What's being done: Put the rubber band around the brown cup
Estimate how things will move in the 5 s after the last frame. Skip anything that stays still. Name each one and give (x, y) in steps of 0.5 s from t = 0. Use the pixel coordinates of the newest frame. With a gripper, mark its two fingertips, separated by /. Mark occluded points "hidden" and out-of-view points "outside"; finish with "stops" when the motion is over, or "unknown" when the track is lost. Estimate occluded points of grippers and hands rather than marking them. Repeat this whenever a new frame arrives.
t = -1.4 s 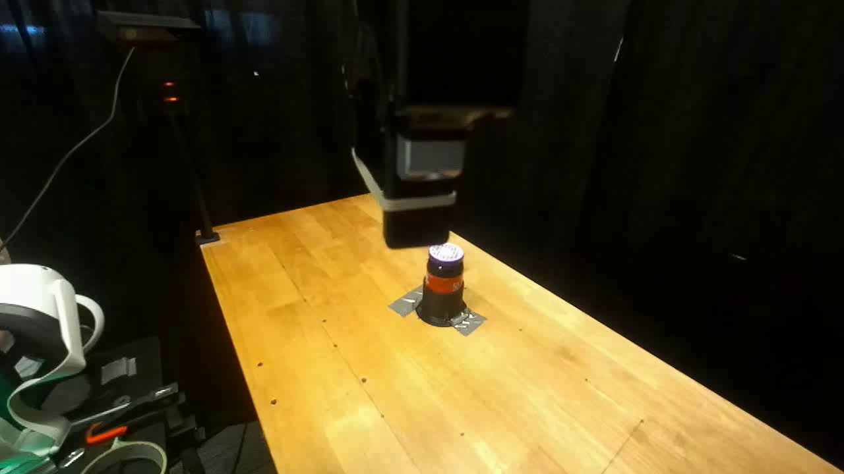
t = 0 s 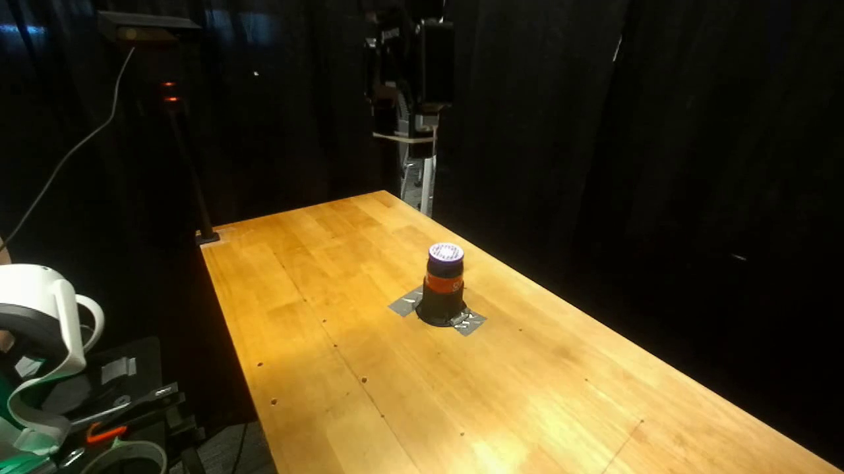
rubber band: (405, 134) (435, 174) (453, 207) (455, 229) (460, 245) (461, 257) (450, 256) (434, 270) (431, 279) stops
gripper: (423, 159)/(387, 145) (453, 191)/(422, 174) (461, 227)/(435, 203) (462, 245)/(438, 221) (468, 265)/(446, 240) (469, 278)/(448, 252) (459, 274)/(438, 248) (439, 287)/(419, 260) (430, 301)/(410, 271) (438, 300)/(419, 272) (425, 298)/(417, 284)

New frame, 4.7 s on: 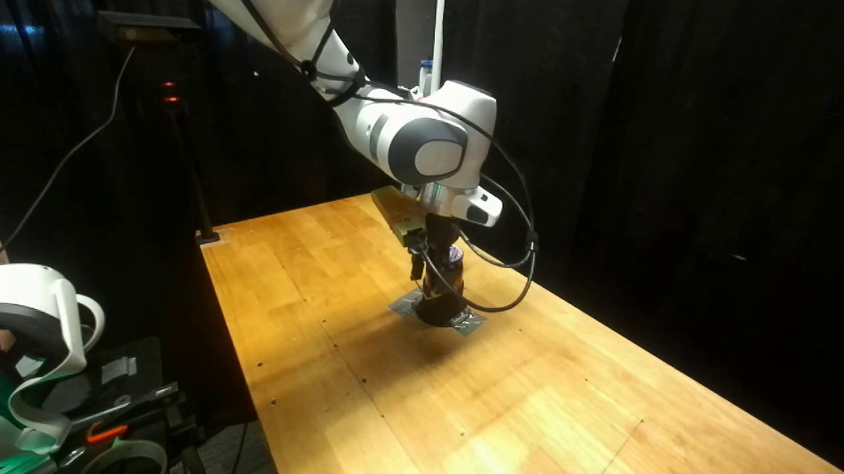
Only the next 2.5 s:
rubber band: (430, 287) (429, 282) (427, 276) (431, 285) (436, 294) (439, 302)
gripper: (430, 302)/(415, 280) (428, 284)/(425, 279) (422, 258)/(422, 257) (416, 240)/(416, 240) (419, 249)/(419, 249) (413, 270)/(409, 262)

